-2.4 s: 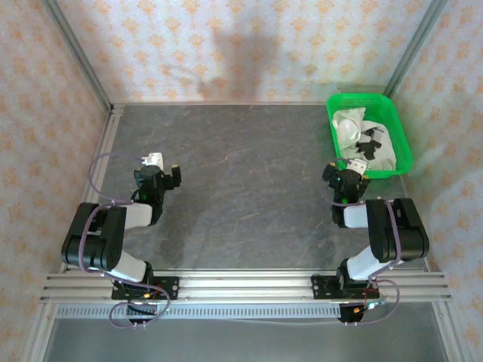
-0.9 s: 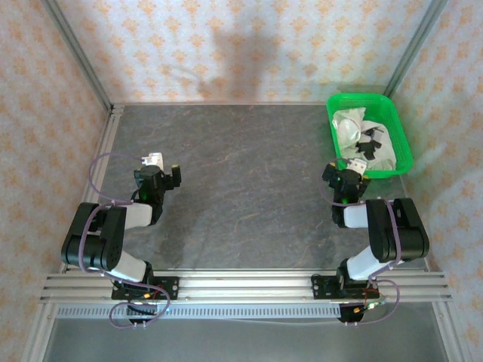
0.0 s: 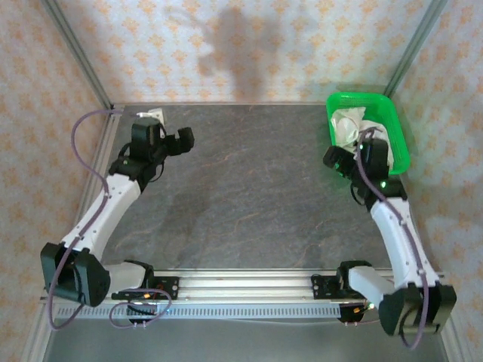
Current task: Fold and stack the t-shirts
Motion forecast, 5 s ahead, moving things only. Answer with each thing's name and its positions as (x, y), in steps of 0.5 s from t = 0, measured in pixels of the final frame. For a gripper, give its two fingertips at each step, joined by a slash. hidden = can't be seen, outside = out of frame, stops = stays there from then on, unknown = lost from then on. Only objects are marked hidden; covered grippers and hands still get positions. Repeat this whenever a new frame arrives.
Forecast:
white t-shirt with black print: (361, 140) (361, 140) (361, 140) (361, 140) (361, 140) (363, 127) (328, 70) (306, 81) (257, 145) (240, 161) (233, 163)
robot's left gripper: (159, 137)/(187, 132) (193, 136)/(219, 133) (188, 133)/(214, 130) (192, 130)/(218, 128) (194, 129)/(220, 130) (189, 122)/(217, 123) (192, 87)/(221, 88) (157, 62)/(189, 59) (155, 111)/(185, 109) (165, 174)/(192, 170) (171, 196)/(193, 185)
robot's right gripper: (332, 154)/(358, 166) (347, 129)/(360, 149) (351, 122)/(355, 136) (353, 123)/(356, 134) (349, 130)/(350, 131) (350, 96)/(350, 96) outside outside (216, 99)/(216, 99) (201, 166)/(201, 166) (223, 186)/(225, 187)

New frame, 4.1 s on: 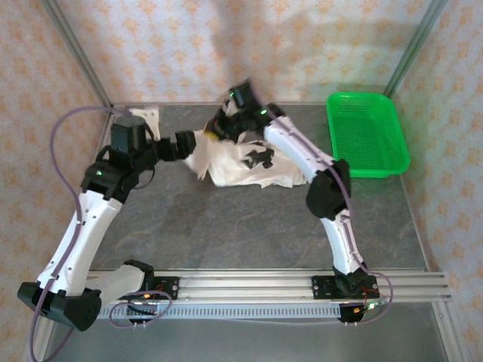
white t-shirt with black print: (245, 160) (238, 162) (232, 163) stops
robot's left gripper: (162, 136)/(190, 135) (166, 181)/(192, 175) (173, 200)/(193, 190) (185, 219)/(200, 206) (193, 214)/(201, 205) (193, 188)/(193, 188) (158, 173)/(158, 173) (148, 175)/(148, 175) (142, 151)/(142, 151) (125, 126)/(125, 126) (119, 121)/(119, 121)
robot's right gripper: (205, 133)/(205, 133) (208, 169)/(208, 169) (221, 182)/(227, 187) (232, 164)/(248, 172) (275, 166)/(292, 175) (292, 178)/(308, 187) (295, 173)/(307, 182) (299, 163)/(305, 166) (305, 144)/(305, 144) (322, 115)/(323, 115) (340, 106)/(340, 106)

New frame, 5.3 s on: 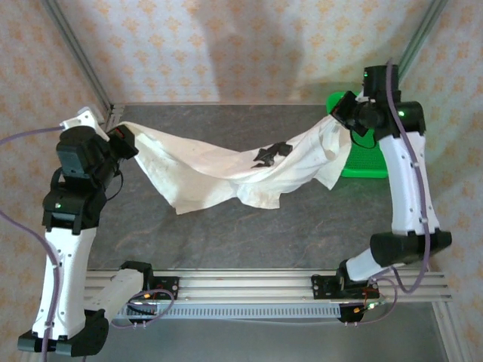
white t-shirt with black print: (234, 166) (236, 172) (237, 177) (237, 178) (237, 178) (236, 177) (232, 174) (235, 149) (243, 108) (229, 84) (232, 98)
robot's left gripper: (126, 128)/(126, 128) (145, 151)/(145, 151) (150, 155)/(150, 155) (151, 157)/(151, 157) (150, 160)/(150, 160) (150, 161)/(150, 161) (149, 161)/(149, 161) (126, 107)/(126, 107) (105, 48)/(105, 48) (91, 28)/(91, 28) (68, 34)/(68, 34)
robot's right gripper: (337, 113)/(337, 113) (302, 117)/(310, 122) (301, 164)/(310, 173) (279, 194)/(285, 200) (281, 203)/(288, 209) (281, 205)/(287, 211) (283, 196)/(283, 196) (315, 97)/(316, 97) (349, 14)/(349, 15) outside outside

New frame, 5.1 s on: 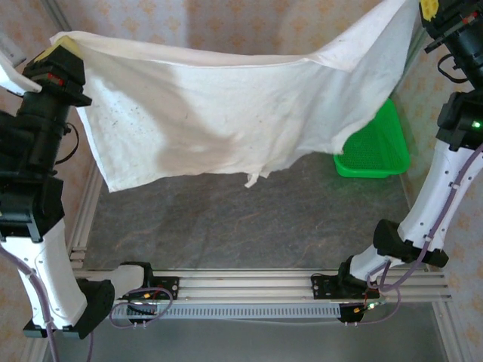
white t-shirt with black print: (234, 103) (239, 125) (233, 159) (227, 174) stops
robot's left gripper: (64, 39)/(64, 39) (72, 49)/(72, 49) (135, 100)/(135, 100) (140, 124)/(140, 124) (141, 123)/(141, 123) (135, 119)/(135, 119) (136, 123)/(136, 123) (136, 134)/(142, 130) (124, 148)/(137, 136) (132, 151)/(142, 134) (135, 151)/(142, 135)
robot's right gripper: outside outside (323, 53)/(323, 53) (297, 99)/(297, 99) (289, 97)/(289, 97) (281, 90)/(281, 91) (284, 100)/(284, 100) (283, 115)/(284, 117) (285, 125)/(293, 140) (286, 144)/(297, 158) (281, 140)/(289, 151)

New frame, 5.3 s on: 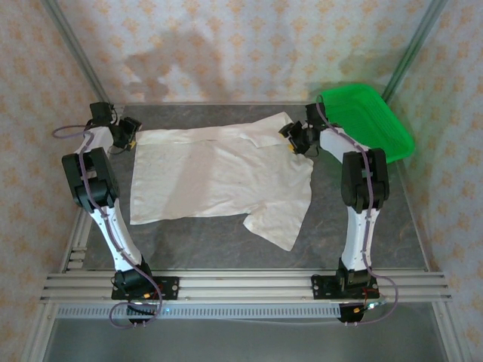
robot's left gripper: (133, 141)/(139, 127) (136, 143)/(141, 133) (139, 136)/(139, 135) (140, 135)/(140, 135) (140, 135)/(140, 135) (141, 135)/(141, 135) (141, 134)/(141, 134) (141, 132)/(141, 132) (142, 131)/(142, 131) (140, 128)/(140, 128) (136, 124)/(136, 124)
robot's right gripper: (281, 135)/(288, 145) (281, 131)/(287, 140) (282, 135)/(288, 144) (285, 135)/(291, 142) (286, 140)/(292, 147) (287, 133)/(288, 133) (289, 136)/(289, 136) (289, 137)/(290, 137) (290, 129)/(290, 130) (293, 133)/(293, 133) (296, 124)/(296, 124)

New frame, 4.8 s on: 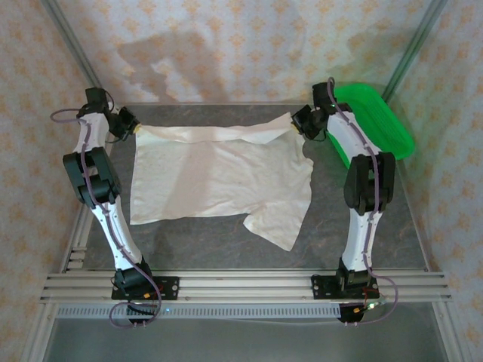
robot's left gripper: (138, 126)/(138, 126) (134, 126)/(134, 126) (134, 128)/(134, 128) (136, 135)/(136, 135) (138, 146)/(138, 146) (138, 153)/(138, 153) (141, 165)/(141, 165) (137, 163)/(137, 163) (130, 158)/(140, 147) (151, 133)/(162, 123) (169, 122)/(182, 114)
robot's right gripper: (294, 127)/(294, 127) (299, 122)/(300, 123) (300, 131)/(300, 131) (300, 140)/(300, 141) (300, 149)/(300, 149) (300, 154)/(300, 154) (301, 155)/(301, 156) (301, 157)/(301, 157) (301, 163)/(301, 163) (299, 175)/(299, 175) (297, 172)/(308, 182)

